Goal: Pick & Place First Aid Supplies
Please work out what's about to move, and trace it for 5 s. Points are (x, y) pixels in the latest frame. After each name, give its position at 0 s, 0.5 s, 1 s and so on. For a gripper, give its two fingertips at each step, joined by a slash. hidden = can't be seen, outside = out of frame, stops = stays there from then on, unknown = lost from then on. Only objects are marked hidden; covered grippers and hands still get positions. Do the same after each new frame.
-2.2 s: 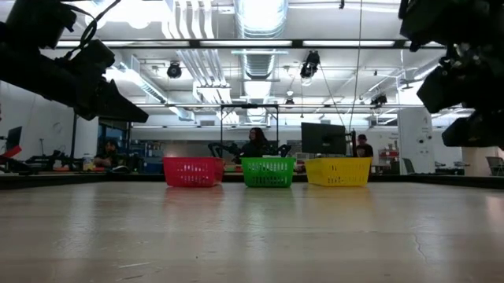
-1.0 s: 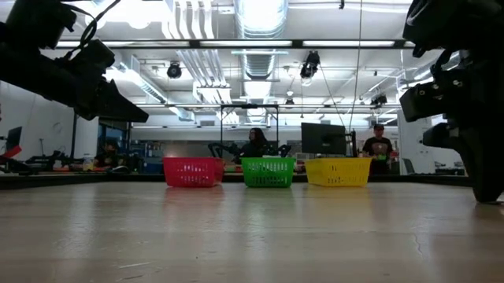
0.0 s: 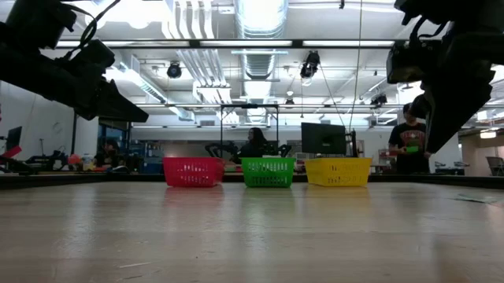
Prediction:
small flat white packet: (477, 199) (475, 198) (473, 197) (468, 198) (463, 198) (428, 177) (366, 136) (302, 89) (328, 116) (335, 152) hidden
robot's right gripper: (429, 151)/(429, 151) (474, 158)/(470, 160) (482, 186)/(472, 190) (474, 215)/(469, 214) (458, 208)/(458, 208) (431, 189)/(431, 189) (363, 137)/(363, 137) (296, 84)/(296, 84) (328, 113)/(328, 113) (333, 154)/(333, 154) (325, 168)/(325, 168)

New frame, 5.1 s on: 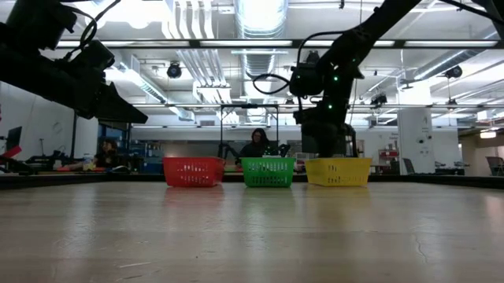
robot's right gripper: (323, 167)/(323, 167) (317, 162)/(319, 161) (331, 131)/(333, 131) (368, 98)/(368, 100) (458, 107)/(457, 111) outside outside outside outside outside outside

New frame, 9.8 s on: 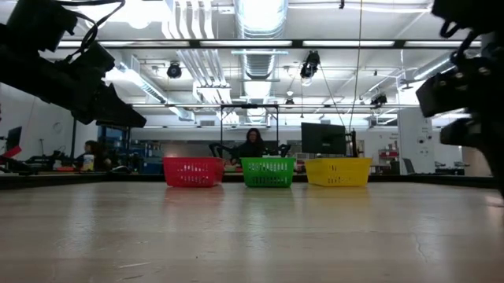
white wrapped bandage: (501, 204) (495, 203) (493, 202) (489, 202) (486, 202) (483, 201) (481, 198) (429, 150) (326, 62) (315, 13) (293, 70)
robot's right gripper: outside (501, 192)/(492, 192) (502, 191)/(493, 191) (498, 196)/(477, 194) (495, 216)/(478, 211) (493, 215)/(490, 214) (479, 202)/(479, 202) (431, 158)/(431, 158) (321, 62)/(321, 62) (307, 12)/(306, 12) (287, 63)/(287, 63)

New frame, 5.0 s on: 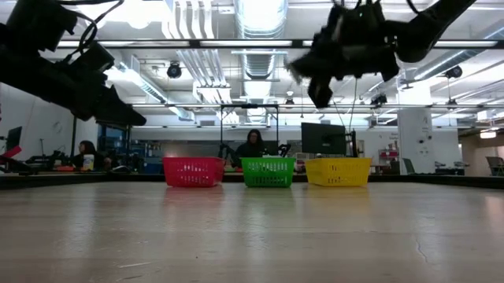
robot's right gripper: (287, 63)/(287, 63) (329, 132)/(329, 132) (330, 157)/(330, 157) (317, 161)/(317, 161) (320, 160)/(323, 160) (356, 116)/(357, 118) (470, 93)/(470, 93) outside outside outside outside

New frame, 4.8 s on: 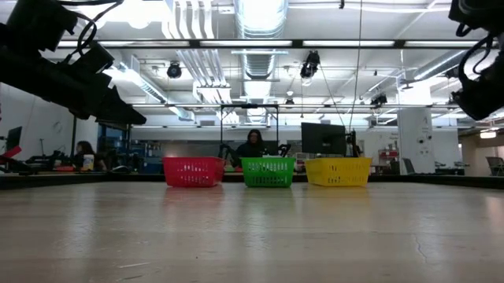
pale wrapped bandage: hidden hidden hidden hidden hidden (427, 30) (393, 23) (364, 48) (345, 104) (327, 141) hidden
robot's right gripper: outside outside outside outside outside outside outside (360, 46)/(360, 46) (342, 106)/(342, 106) (325, 139)/(325, 139) (329, 164)/(330, 164)

